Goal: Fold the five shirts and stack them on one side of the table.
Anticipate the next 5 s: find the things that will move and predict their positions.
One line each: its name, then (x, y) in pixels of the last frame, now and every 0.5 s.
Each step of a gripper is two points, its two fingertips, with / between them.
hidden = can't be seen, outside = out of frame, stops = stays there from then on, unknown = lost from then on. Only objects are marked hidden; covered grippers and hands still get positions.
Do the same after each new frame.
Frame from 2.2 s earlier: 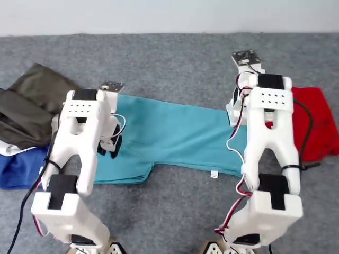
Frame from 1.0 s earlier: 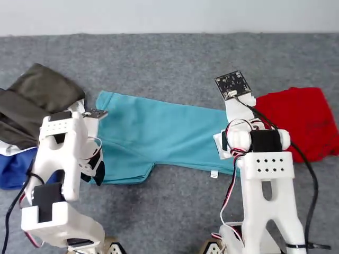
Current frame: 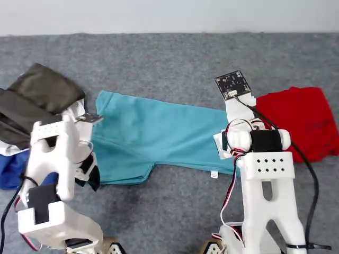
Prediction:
teal shirt: (166, 138) (166, 138) (166, 136) (166, 135) (168, 134) (170, 133) stops
left gripper: (82, 186)/(96, 191) (84, 188)/(97, 192) (85, 183)/(93, 185) (83, 177)/(86, 177) (92, 152)/(96, 152) (99, 134)/(102, 135) (102, 128)/(105, 129) (104, 123)/(108, 123) (103, 122)/(111, 123) (102, 132)/(117, 135) (123, 136)/(137, 140)
right gripper: (230, 155)/(238, 153) (230, 155)/(238, 153) (230, 156)/(238, 154) (230, 156)/(238, 154) (230, 156)/(238, 154) (228, 156)/(235, 154) (220, 158)/(228, 156) (214, 160)/(222, 157) (213, 162)/(221, 159) (209, 164)/(217, 160) (209, 164)/(217, 160)

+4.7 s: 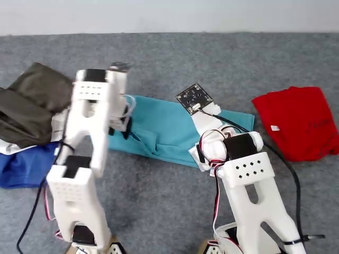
left gripper: (111, 135)/(127, 139) (131, 136)/(145, 141) (122, 122)/(136, 126) (117, 115)/(132, 118) (128, 132)/(142, 137) (133, 136)/(148, 142) (134, 129)/(148, 135) (124, 123)/(139, 129) (110, 142)/(125, 147) (96, 161)/(111, 165) (85, 176)/(100, 180)
right gripper: (209, 164)/(217, 160) (209, 164)/(217, 160) (209, 164)/(217, 160) (209, 164)/(217, 160) (208, 166)/(216, 162) (208, 166)/(216, 162) (212, 165)/(220, 161) (225, 158)/(236, 155) (227, 155)/(238, 153) (228, 152)/(240, 150) (232, 151)/(243, 150)

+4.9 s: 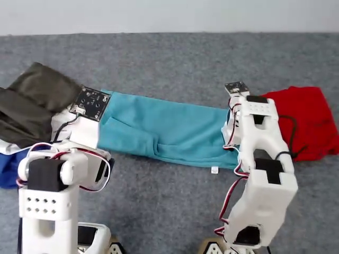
teal shirt: (171, 132) (178, 135) (182, 137) (182, 137) (182, 137) (174, 135) (166, 133) (162, 132) (160, 132) stops
left gripper: (85, 176)/(100, 180) (86, 177)/(100, 181) (86, 177)/(101, 181) (86, 177)/(101, 181) (86, 177)/(101, 181) (87, 178)/(101, 182) (87, 179)/(102, 183) (87, 179)/(102, 183) (87, 179)/(102, 183) (77, 178)/(91, 180) (63, 176)/(78, 176)
right gripper: (229, 150)/(242, 149) (244, 155)/(250, 155) (250, 155)/(253, 156) (243, 147)/(246, 148) (237, 139)/(240, 139) (203, 134)/(206, 133) (172, 130)/(175, 129) (157, 132)/(160, 130) (141, 136)/(144, 133) (144, 134)/(147, 132) (152, 132)/(155, 130)

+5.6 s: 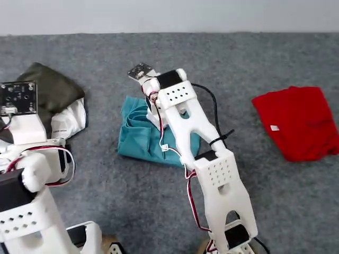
teal shirt: (159, 132) (160, 132) (160, 132) (160, 131) (160, 132) (158, 132) (154, 134) (151, 135) (151, 135) (151, 133) (156, 131)
right gripper: (161, 129)/(164, 127) (156, 123)/(160, 122) (152, 118)/(155, 116) (151, 117)/(154, 115) (154, 127)/(157, 125) (140, 136)/(143, 134) (125, 147)/(128, 145) (113, 153)/(116, 149) (113, 144)/(118, 139) (127, 128)/(132, 123) (150, 111)/(157, 106)

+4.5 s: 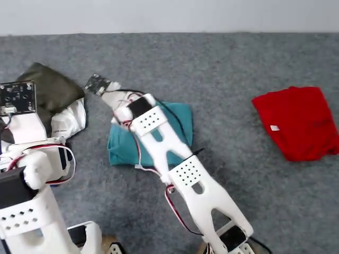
teal shirt: (151, 133) (156, 131) (160, 129) (160, 129) (160, 129) (160, 129) (166, 128) (185, 124) (239, 112) (276, 112) (291, 116)
right gripper: (127, 128)/(132, 123) (150, 111)/(157, 106) (184, 92)/(193, 88) (194, 115)/(204, 112) (195, 122)/(205, 120) (194, 121)/(199, 119) (200, 118)/(203, 117) (219, 111)/(223, 110) (274, 99)/(277, 100) (309, 106)/(313, 107) outside

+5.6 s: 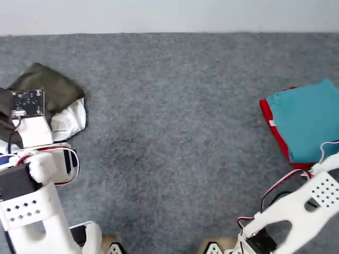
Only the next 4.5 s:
dark olive shirt: (33, 106) (33, 106) (33, 106) (33, 106) (33, 106) (33, 106) (34, 105) (36, 101) (101, 110) (147, 126)
left gripper: (51, 174)/(66, 172) (51, 174)/(66, 172) (51, 174)/(66, 172) (50, 173)/(65, 171) (33, 163)/(48, 158) (7, 141)/(22, 131) (28, 133)/(35, 128) (54, 113)/(59, 111) (129, 140)/(132, 141) (159, 155)/(163, 158)
right gripper: outside outside (275, 105)/(285, 108) (290, 89)/(299, 93) (296, 93)/(305, 96) (292, 115)/(301, 117) (284, 130)/(293, 132) (268, 143)/(277, 144) (268, 159)/(278, 161) (277, 173)/(287, 176)

